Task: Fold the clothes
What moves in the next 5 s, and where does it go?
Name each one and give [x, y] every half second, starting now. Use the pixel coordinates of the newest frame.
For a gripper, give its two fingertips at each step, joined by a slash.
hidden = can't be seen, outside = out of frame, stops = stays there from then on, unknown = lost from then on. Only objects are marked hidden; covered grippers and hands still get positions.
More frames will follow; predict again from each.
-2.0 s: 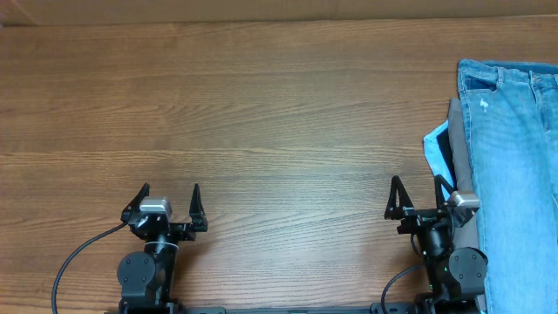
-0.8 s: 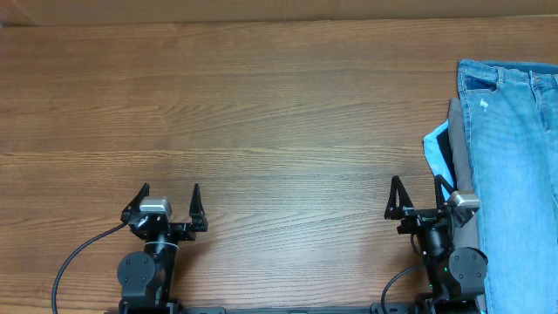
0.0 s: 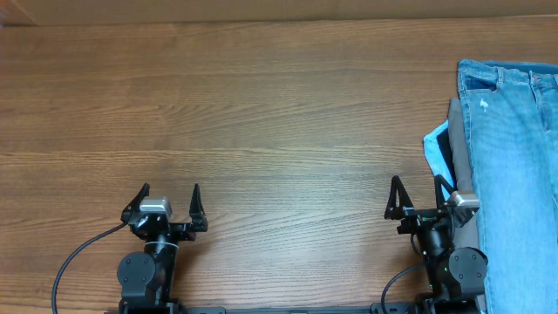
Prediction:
robot's left gripper: [149, 185]/[195, 185] [149, 185]/[195, 185] [149, 185]/[195, 185] [149, 185]/[195, 185] [149, 185]/[195, 185] [149, 185]/[195, 185] [149, 185]/[195, 185] [148, 176]/[195, 178] [125, 154]/[180, 154] [134, 113]/[188, 109] [151, 126]/[199, 121]
robot's right gripper: [395, 177]/[436, 176] [395, 177]/[436, 176] [395, 177]/[436, 176] [395, 177]/[436, 176] [395, 177]/[436, 176] [395, 177]/[436, 176] [395, 177]/[436, 176] [390, 178]/[430, 170] [396, 167]/[438, 168] [396, 85]/[441, 98] [447, 63]/[474, 82]

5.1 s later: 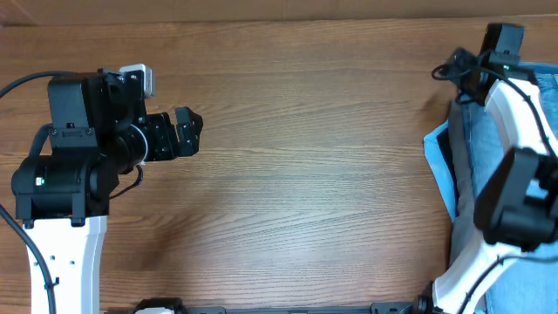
blue jeans: [516, 181] [516, 181] [516, 181] [516, 181] [521, 175] [516, 166] [435, 170] [292, 205] [292, 205] [287, 203] [282, 200]
robot's left gripper: [151, 126]/[200, 121] [153, 128]/[201, 122] [159, 132]/[205, 126] [172, 132]/[216, 126] [172, 130]/[216, 125] [149, 105]/[202, 108] outside/[95, 129] outside/[48, 157] [115, 69]/[173, 68] [164, 91]/[199, 90] [159, 91]/[191, 89]
robot's right gripper: [448, 69]/[474, 87] [443, 81]/[467, 96] [453, 80]/[475, 92] [462, 89]/[472, 94] [484, 73]/[485, 73] [531, 34]/[532, 34] [259, 31]/[271, 24] [228, 77]/[271, 56] [409, 58]/[462, 58] [391, 79]/[442, 79] [392, 80]/[440, 80]

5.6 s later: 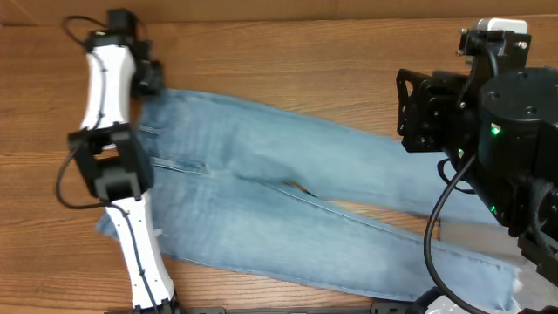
blue jeans: [275, 197] [247, 187] [219, 177] [204, 171] [207, 170] stops
robot's left gripper: [140, 90]/[141, 90] [15, 107]/[43, 86] [13, 54]/[54, 36] [60, 68]/[98, 55] [40, 120]/[91, 108] [32, 192]/[81, 163] [20, 247]/[48, 204] [47, 269]/[57, 247] [53, 254]/[56, 247] [55, 249]/[55, 247] [55, 250]/[56, 247]
robot's right gripper: [401, 79]/[430, 79] [393, 81]/[437, 90] [382, 85]/[404, 94] [397, 123]/[414, 131] [389, 122]/[389, 122] [436, 65]/[450, 74] [462, 29]/[485, 43] [441, 33]/[469, 45] [405, 109]/[428, 123] [417, 203]/[433, 218] [417, 223]/[427, 234]

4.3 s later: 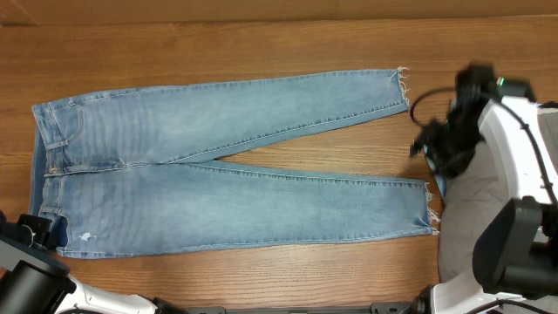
blue jeans: [209, 169] [209, 169] [209, 169] [220, 160] [249, 171] [218, 167] [214, 169] [230, 164] [241, 160] [241, 160] [232, 161]
robot's left gripper: [55, 249]/[55, 248] [55, 250]/[56, 247] [55, 248]/[55, 248] [37, 242]/[37, 241] outside [0, 209]/[0, 209] [24, 203]/[24, 203] [28, 231]/[29, 231] outside [32, 248]/[32, 247] [52, 243]/[52, 243]
robot's right gripper: [411, 166]/[430, 180] [420, 216]/[436, 232] [425, 224]/[425, 224] [458, 174]/[458, 174] [500, 148]/[500, 148] [450, 95]/[451, 95] [399, 93]/[399, 93] [423, 92]/[423, 92] [451, 86]/[451, 86] [453, 79]/[453, 79] [430, 81]/[430, 81]

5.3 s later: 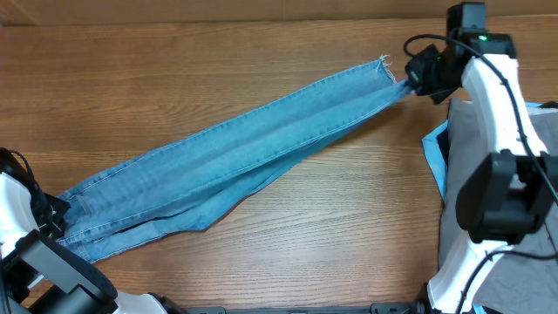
blue jeans: [227, 162] [232, 159] [235, 160] [228, 164] [221, 167] [221, 168] stops
robot's left gripper: [51, 242]/[51, 242] [49, 242]/[50, 242] [50, 242]/[50, 242] [49, 242]/[50, 241] [45, 243]/[52, 235] [47, 220]/[56, 207] [48, 210]/[66, 187] [55, 214]/[72, 194] [57, 217]/[75, 197] [62, 208]/[80, 188] [58, 199]/[78, 179]
robot's right gripper: [410, 85]/[410, 85] [416, 96]/[416, 96] [433, 86]/[433, 86] [397, 70]/[406, 82] [365, 61]/[387, 89] [387, 74]/[398, 83] [381, 57]/[381, 57] [378, 67]/[390, 77] [353, 23]/[362, 30] [392, 69]/[410, 85] [381, 76]/[397, 84]

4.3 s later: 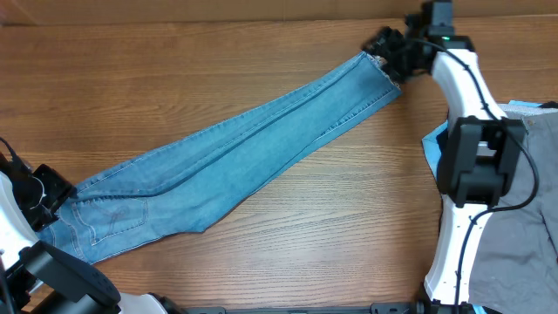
blue jeans: [220, 167] [219, 170] [218, 173] [237, 177] [266, 171] [272, 171] stops
robot's left gripper: [57, 217]/[76, 196] [60, 199]/[79, 179] [62, 200]/[80, 181] [71, 192]/[89, 176] [102, 232]/[119, 216] [67, 220]/[92, 196] [70, 221]/[91, 198] [71, 222]/[94, 198] [75, 212]/[96, 193] [108, 213]/[108, 213] [88, 203]/[88, 203]
robot's right gripper: [368, 54]/[387, 72] [388, 73]/[408, 84] [374, 79]/[377, 81] [428, 106]/[429, 106] [451, 101]/[454, 104] [433, 101]/[448, 112] [374, 138]/[374, 138] [333, 100]/[335, 103] [309, 148]/[314, 150] [294, 161]/[299, 161] [261, 169]/[264, 169]

